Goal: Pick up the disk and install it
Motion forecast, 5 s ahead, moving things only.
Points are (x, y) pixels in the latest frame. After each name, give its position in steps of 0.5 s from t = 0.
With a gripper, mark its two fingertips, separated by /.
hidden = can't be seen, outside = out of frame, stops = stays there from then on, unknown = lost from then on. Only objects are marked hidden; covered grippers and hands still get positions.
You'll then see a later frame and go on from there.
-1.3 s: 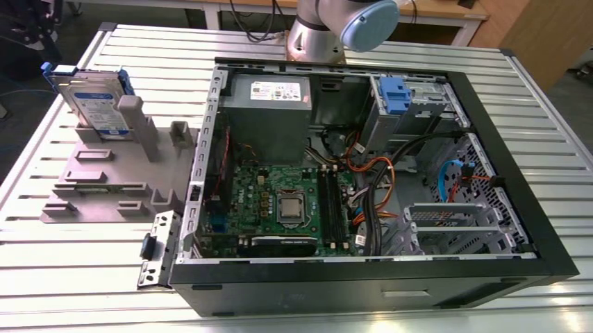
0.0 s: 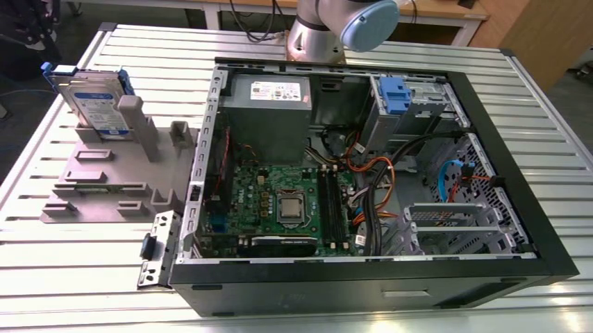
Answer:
black robot gripper: (55, 62)/(57, 59) (55, 62)/(57, 59) (55, 62)/(57, 59) (55, 62)/(57, 59) (53, 64)/(57, 60) (52, 67)/(59, 61) (52, 68)/(62, 61) (53, 72)/(69, 63) (54, 77)/(77, 70) (55, 80)/(81, 73) (57, 83)/(83, 74)

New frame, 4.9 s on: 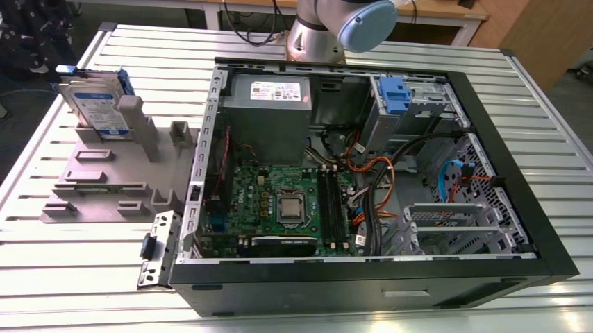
black robot gripper: (57, 83)/(83, 74) (57, 83)/(83, 74) (57, 83)/(83, 74) (59, 86)/(85, 74) (62, 89)/(87, 74) (65, 92)/(89, 74) (67, 93)/(91, 74) (69, 93)/(92, 74) stops

